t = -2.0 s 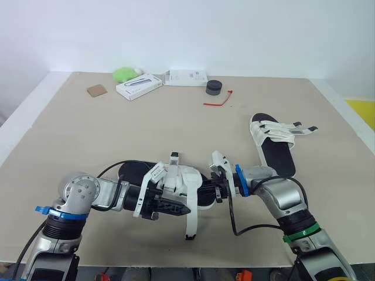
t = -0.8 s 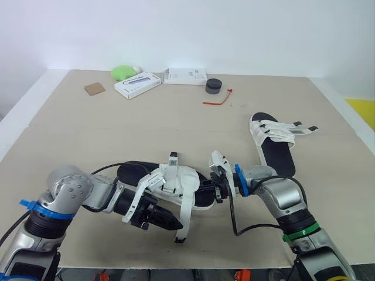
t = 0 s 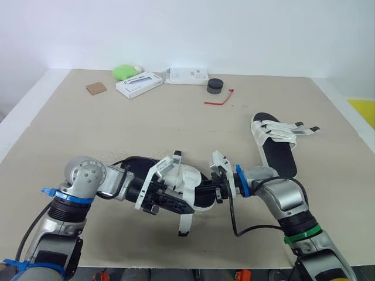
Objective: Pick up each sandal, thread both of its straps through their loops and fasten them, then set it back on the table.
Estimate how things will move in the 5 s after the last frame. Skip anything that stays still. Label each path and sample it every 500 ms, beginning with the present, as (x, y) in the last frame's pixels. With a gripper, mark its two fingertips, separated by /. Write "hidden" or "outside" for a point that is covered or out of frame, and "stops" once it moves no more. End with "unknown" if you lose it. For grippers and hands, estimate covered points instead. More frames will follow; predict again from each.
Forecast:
left gripper: (195, 211)/(193, 213) (199, 184)/(197, 186) (203, 158)/(201, 160) (202, 164)/(201, 165) (201, 169)/(200, 171) (200, 174)/(199, 176) (201, 174)/(199, 176) (199, 177)/(198, 178) (195, 182)/(194, 184) (195, 183)/(194, 185) (190, 182)/(189, 183)

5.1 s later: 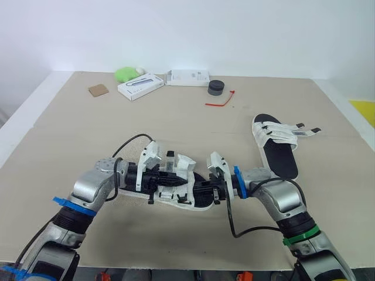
left gripper: (188, 181)/(187, 183) (191, 184)/(191, 185) (193, 184)/(193, 186) (195, 181)/(194, 183) (194, 181)/(193, 183) (189, 190)/(188, 194) (188, 192)/(186, 206) (185, 187)/(182, 210) (170, 213)/(170, 233) (175, 214)/(179, 231) (185, 210)/(189, 223)

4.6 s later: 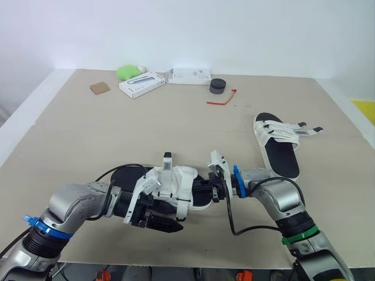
white and black strap sandal: (162, 186) (168, 181) (171, 179) (165, 179) (164, 179) (167, 179) (166, 179) (166, 178) (168, 174) (174, 169) (181, 165)
left gripper: (179, 211)/(183, 228) (187, 209)/(190, 221) (190, 208)/(189, 211) (183, 214)/(181, 216) (193, 191)/(191, 192) (205, 166)/(200, 170) (203, 148)/(194, 158) (193, 116)/(187, 127) (176, 139)/(173, 156) (164, 173)/(164, 192) (164, 163)/(165, 182)
right gripper: (181, 187)/(181, 189) (186, 184)/(186, 186) (185, 184)/(185, 186) (179, 186)/(179, 189) (178, 187)/(178, 189) (180, 185)/(180, 187) (180, 185)/(180, 188) (180, 186)/(180, 189) (185, 181)/(185, 184) (196, 175)/(196, 178) (212, 173)/(213, 176)

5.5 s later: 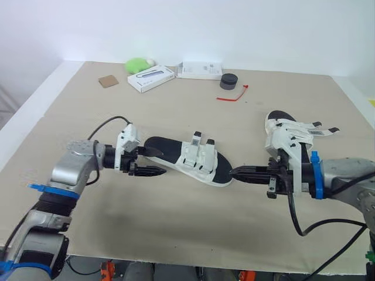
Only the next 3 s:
white and black strap sandal: (189, 160) (189, 160) (201, 166) (163, 142) (128, 127) (120, 128) (117, 129)
left gripper: (163, 154)/(167, 171) (178, 156)/(182, 174) (196, 168)/(198, 175) (163, 142)/(166, 146) (132, 123)/(136, 126) (131, 129)/(139, 134) (135, 140)/(149, 149)
right gripper: (229, 172)/(230, 174) (241, 172)/(241, 174) (240, 167)/(241, 169) (236, 166)/(236, 168) (230, 163)/(230, 166) (233, 158)/(233, 160) (241, 151)/(242, 154)

